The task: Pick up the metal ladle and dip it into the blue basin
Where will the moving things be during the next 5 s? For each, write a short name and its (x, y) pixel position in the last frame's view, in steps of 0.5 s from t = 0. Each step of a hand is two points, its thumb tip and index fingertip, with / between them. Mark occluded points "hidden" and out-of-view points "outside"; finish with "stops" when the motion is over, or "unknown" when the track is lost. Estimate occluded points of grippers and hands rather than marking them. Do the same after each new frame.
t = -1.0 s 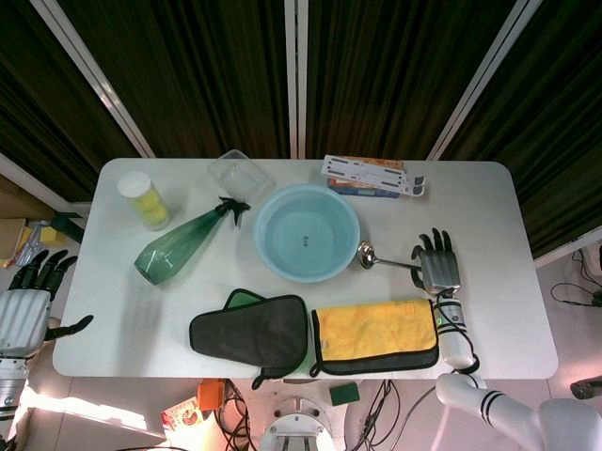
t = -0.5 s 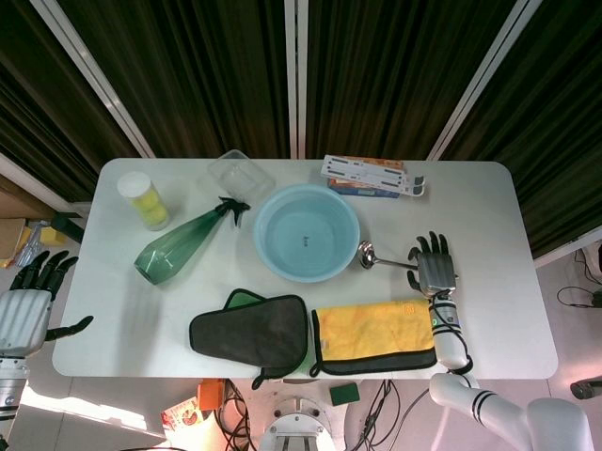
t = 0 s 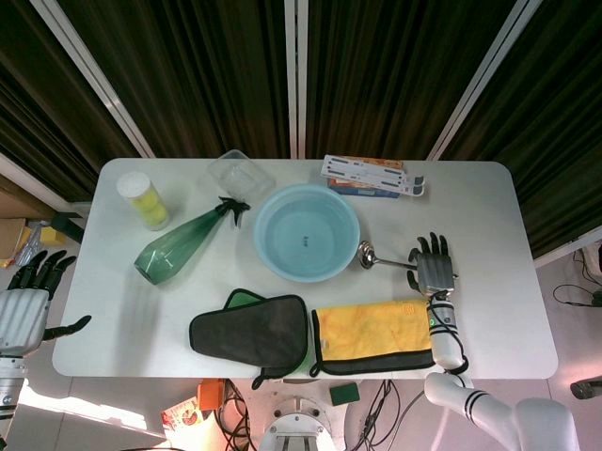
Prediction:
metal ladle: (404, 265) (404, 265) (408, 259) (422, 247) (426, 239) (404, 229) (368, 225) (344, 225) (331, 229) stops
right robot hand: (410, 271)/(410, 261) (410, 269)/(411, 263) (414, 263)/(415, 257) (427, 252)/(430, 245) (431, 244)/(434, 239) (410, 234)/(412, 228) (375, 229)/(375, 221) (352, 229)/(350, 218) (340, 232)/(337, 220) stops

